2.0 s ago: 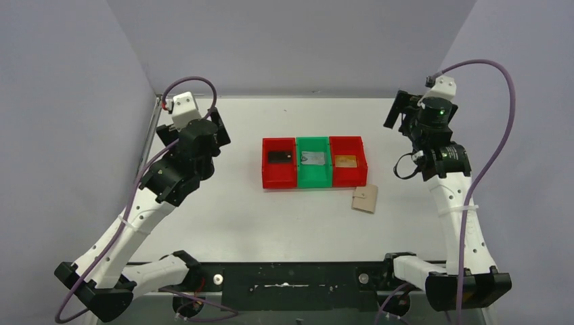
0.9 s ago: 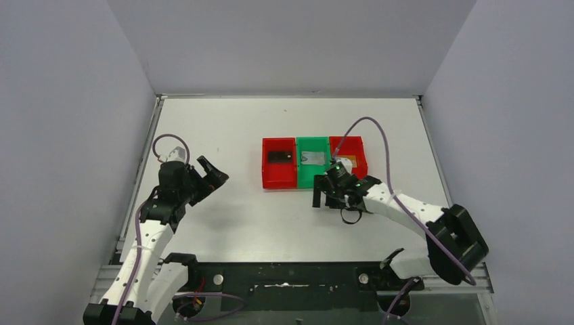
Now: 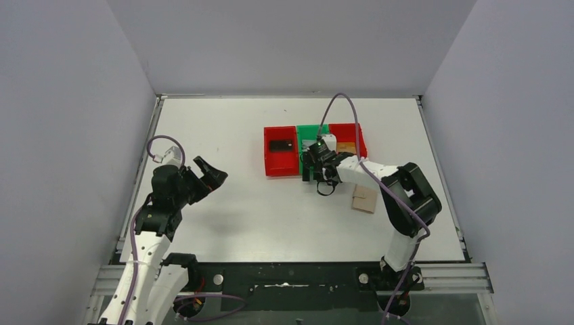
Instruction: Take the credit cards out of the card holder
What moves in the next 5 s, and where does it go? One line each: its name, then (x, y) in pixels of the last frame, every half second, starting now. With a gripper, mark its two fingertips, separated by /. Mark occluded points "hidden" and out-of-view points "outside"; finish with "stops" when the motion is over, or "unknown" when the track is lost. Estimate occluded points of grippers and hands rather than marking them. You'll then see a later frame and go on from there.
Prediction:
tan card holder: (364, 198) (364, 198) (364, 198) (329, 209) (314, 214) (311, 215) (311, 215) (311, 215) (311, 215) (308, 216) (304, 217)
left gripper: (197, 157)/(227, 174) (202, 159)/(230, 177) (206, 162)/(232, 180) (207, 162)/(233, 181) (214, 164)/(239, 184) (255, 178)/(262, 193) (307, 197)/(291, 203) (318, 211)/(294, 212) (313, 214)/(296, 215) (304, 216)/(294, 218) (295, 218)/(289, 222)
right gripper: (306, 180)/(327, 180) (325, 172)/(347, 174) (356, 191)/(372, 203) (323, 209)/(340, 211) (312, 206)/(330, 207) (314, 206)/(332, 210) (320, 206)/(337, 214) (322, 204)/(339, 215) (321, 204)/(338, 215) (317, 205)/(335, 215) (312, 207)/(331, 214)

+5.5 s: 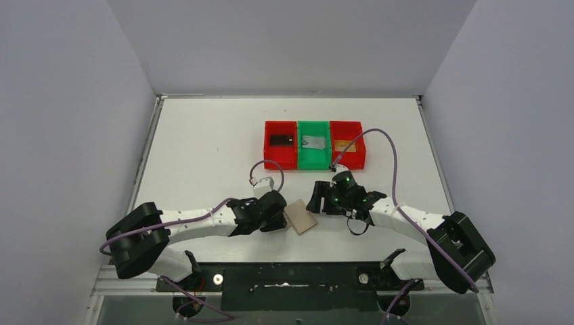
tan card holder: (300, 217) (299, 217) (292, 211) (292, 210) (293, 207) (294, 204) (292, 207) stops
left gripper: (287, 221)/(285, 225) (284, 220)/(282, 224) (282, 207)/(281, 210) (282, 206)/(281, 210) (281, 206)/(280, 210) (280, 206)/(279, 209) (271, 214)/(269, 218) (266, 211)/(264, 214) (270, 207)/(268, 211) stops
right gripper: (308, 209)/(326, 214) (304, 210)/(322, 213) (293, 214)/(311, 214) (289, 212)/(308, 213) (299, 208)/(315, 211) (308, 205)/(323, 209) (312, 210)/(323, 214) (311, 210)/(324, 213) (295, 202)/(313, 204) (285, 214)/(301, 211) (287, 218)/(300, 214)

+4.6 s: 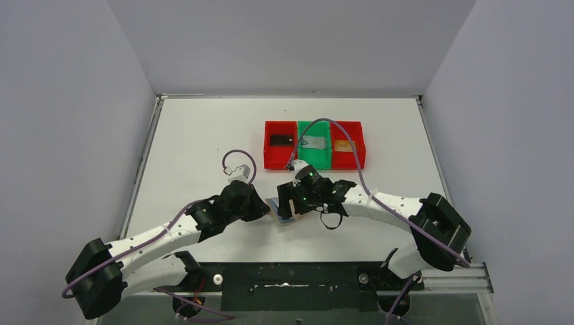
right gripper: (283, 216)/(299, 213) (288, 216)/(299, 213) (296, 200)/(301, 210) (310, 207)/(316, 213) (305, 208)/(316, 211) (282, 207)/(297, 206) (284, 209)/(297, 207) (286, 212)/(298, 209) (286, 213)/(298, 210) (288, 212)/(298, 210) (295, 207)/(302, 209)

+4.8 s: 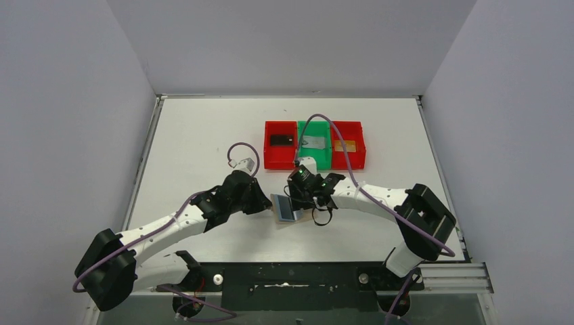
left gripper: (273, 204)/(271, 207) (274, 203)/(266, 209) (287, 202)/(276, 208) (296, 201)/(283, 207) (297, 200)/(286, 204) (299, 198)/(289, 202) (296, 200)/(288, 204) (286, 208)/(280, 211) (279, 213)/(275, 216) stops

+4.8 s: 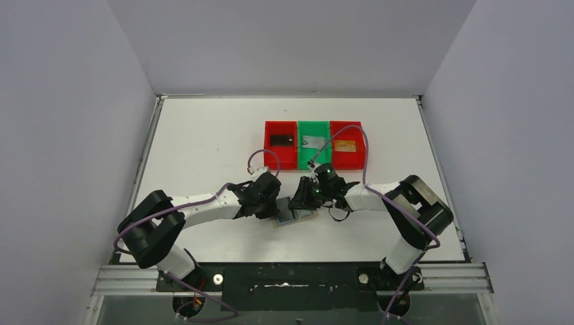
black credit card: (286, 209) (290, 209) (293, 208) (296, 209) (298, 210) (300, 209) (303, 209) (302, 209) (303, 208) (303, 208) (308, 205)
left gripper: (280, 213)/(275, 216) (281, 212)/(277, 216) (283, 211)/(278, 215) (288, 208)/(282, 212) (291, 208)/(285, 212) (292, 210)/(285, 213) (292, 211)/(286, 214) (292, 211)/(286, 215) (292, 211)/(286, 215) (292, 211)/(286, 215) (288, 208)/(282, 212)
right gripper: (290, 206)/(297, 209) (295, 205)/(302, 209) (301, 205)/(306, 209) (304, 206)/(309, 211) (305, 206)/(309, 211) (306, 206)/(311, 211) (309, 206)/(313, 210) (308, 205)/(312, 209) (309, 205)/(312, 208) (309, 204)/(311, 208) (314, 201)/(316, 205)

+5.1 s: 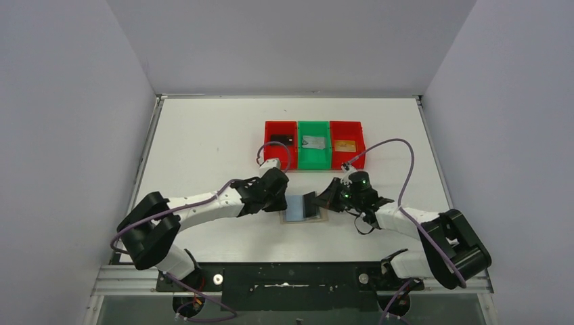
black credit card: (310, 204) (312, 195) (308, 181) (289, 155) (276, 139) hidden hidden hidden hidden hidden hidden
left gripper: (286, 207)/(281, 211) (270, 198)/(265, 204) (240, 181)/(243, 194) (198, 158)/(218, 182) (192, 156)/(214, 176) (189, 157)/(211, 175) stops
right gripper: (316, 200)/(317, 204) (318, 192)/(320, 195) (313, 178)/(315, 182) (293, 156)/(295, 159) (277, 140)/(278, 144) (274, 141)/(276, 145) (273, 142)/(275, 147) (272, 143)/(275, 148) (272, 144)/(275, 150) (279, 160)/(285, 164) (288, 181)/(299, 184)

